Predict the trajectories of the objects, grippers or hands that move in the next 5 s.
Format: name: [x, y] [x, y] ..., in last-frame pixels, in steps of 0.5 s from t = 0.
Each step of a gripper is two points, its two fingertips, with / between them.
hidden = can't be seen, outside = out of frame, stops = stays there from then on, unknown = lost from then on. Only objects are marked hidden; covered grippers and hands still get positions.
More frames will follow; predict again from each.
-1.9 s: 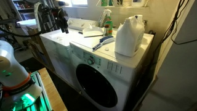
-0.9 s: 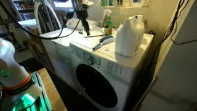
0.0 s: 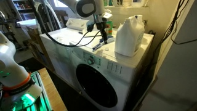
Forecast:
gripper: [106, 44]/[104, 39] [106, 44]/[104, 40] [106, 48]/[104, 43] [106, 49]/[104, 44] [107, 49]/[105, 45] [107, 49]/[105, 44] [106, 49]/[105, 44] [107, 48]/[105, 43] [107, 49]/[105, 45] [108, 50]/[106, 45] [108, 50]/[107, 46]

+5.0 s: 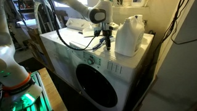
small white bottle cap: [108, 49] [108, 47] [107, 45] [107, 43] [107, 42] [108, 44] [109, 45] [109, 46] stops
gripper: [108, 50]/[107, 46] [108, 49]/[108, 47] [107, 46]/[107, 46] [107, 44]/[107, 43] [107, 43]/[107, 42] [108, 45]/[107, 41] [109, 46]/[108, 43] [111, 48]/[110, 45] [111, 48]/[110, 46] stops

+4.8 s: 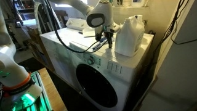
gripper: [110, 48]/[110, 47] [107, 46]/[107, 45] [106, 45]/[106, 44] [106, 47]/[106, 44] [107, 50]/[107, 46] [109, 50]/[108, 45] [109, 51]/[107, 44] [110, 51]/[108, 45] [111, 51]/[108, 46] [111, 51]/[108, 45] [110, 49]/[108, 43]

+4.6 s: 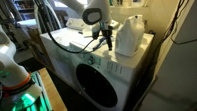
small white bottle cap: [110, 49] [111, 49] [112, 49] [112, 49] [112, 50] [111, 50] [111, 50] [111, 50] [112, 50] [111, 45] [108, 31]
gripper: [111, 50]/[108, 45] [110, 48]/[109, 43] [112, 48]/[111, 42] [114, 51]/[114, 46] [111, 52]/[112, 48] [108, 50]/[109, 46] [109, 50]/[109, 46] [111, 51]/[110, 46] [112, 51]/[111, 48] [112, 49]/[112, 48] [109, 32]/[108, 31]

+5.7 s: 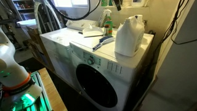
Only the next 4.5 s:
small white bottle cap: [119, 9] [128, 13] [129, 15] [129, 17] stops
gripper: [120, 10]/[120, 10] [129, 14]/[129, 14] [130, 16]/[130, 16] [129, 18]/[129, 18] [129, 18]/[130, 18] [130, 19]/[130, 18] [130, 20]/[130, 19] [130, 19]/[130, 18] [128, 14]/[126, 13] [108, 3]/[105, 3]

